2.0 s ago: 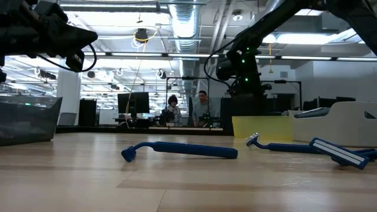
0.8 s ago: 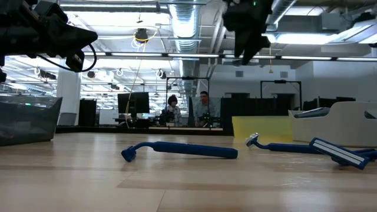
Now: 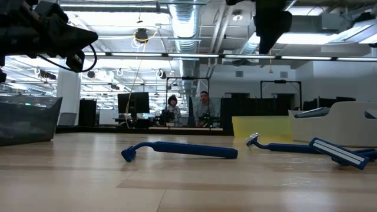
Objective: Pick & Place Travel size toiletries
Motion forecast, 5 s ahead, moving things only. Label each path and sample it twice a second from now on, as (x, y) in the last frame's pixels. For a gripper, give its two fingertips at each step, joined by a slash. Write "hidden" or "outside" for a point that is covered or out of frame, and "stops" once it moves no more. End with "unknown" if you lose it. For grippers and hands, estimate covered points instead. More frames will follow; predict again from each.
blue disposable razor: (287, 146) (287, 146) (287, 146) (287, 146) (286, 146) (276, 136) (233, 84) (242, 84) (257, 107) (257, 125) (257, 134)
robot's right gripper: (259, 38)/(262, 53) (312, 80)/(308, 87) (326, 136)/(321, 138) (316, 151)/(313, 151) (323, 161)/(321, 158) (313, 149)/(313, 149) (251, 91)/(251, 91) (249, 86)/(249, 86) (268, 107)/(269, 106) (270, 120)/(271, 119) (260, 109)/(267, 107)

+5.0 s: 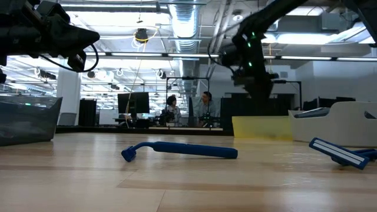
blue disposable razor: (349, 154) (349, 154) (349, 154) (349, 154) (349, 154) (349, 154) (341, 154) (306, 142) (267, 96) (255, 80) (259, 101)
robot's right gripper: (258, 107)/(265, 105) (226, 67)/(229, 69) (229, 29)/(225, 39) (325, 51)/(297, 62) (357, 140)/(318, 137) (368, 148)/(324, 144) (362, 176)/(334, 169) (328, 163)/(326, 163) (259, 95)/(258, 95) (245, 72)/(245, 72) (257, 103)/(258, 103)

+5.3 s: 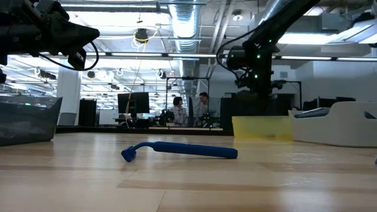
blue disposable razor: (262, 115) (265, 132) stops
blue disposable razor: (376, 161) (376, 161) (376, 161) (376, 161) (376, 161) (376, 161) (375, 162) (302, 74) (263, 66) (250, 92) (254, 122)
robot's right gripper: (258, 114)/(259, 114) (258, 118)/(261, 116) (233, 77)/(241, 78) outside/(244, 13) outside/(344, 43) outside outside (312, 71)/(308, 72) (233, 46)/(233, 47) (245, 91)/(246, 90) (249, 116)/(252, 115)

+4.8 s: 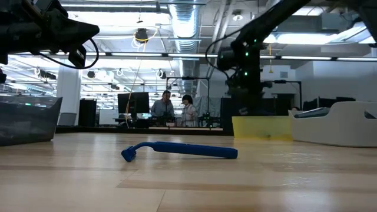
blue disposable razor: (253, 115) (256, 132) stops
blue disposable razor: (180, 150) (180, 150) (180, 150) (180, 150) (180, 150) (180, 148) (195, 86) (226, 87) (259, 108) (261, 123) (263, 132)
robot's right gripper: (250, 112)/(251, 112) (245, 110)/(251, 108) (209, 39)/(211, 48) (193, 33)/(187, 50) (195, 143)/(188, 142) (194, 156)/(194, 155) (199, 90)/(199, 90) (242, 77)/(242, 76) (261, 105)/(261, 105) (259, 104)/(264, 100) (271, 8)/(272, 11)

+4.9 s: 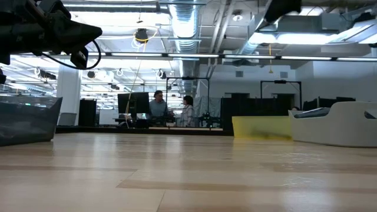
robot's right gripper: (262, 29)/(265, 31) (308, 9)/(308, 9) (307, 45)/(307, 45) (304, 50)/(304, 50) stops

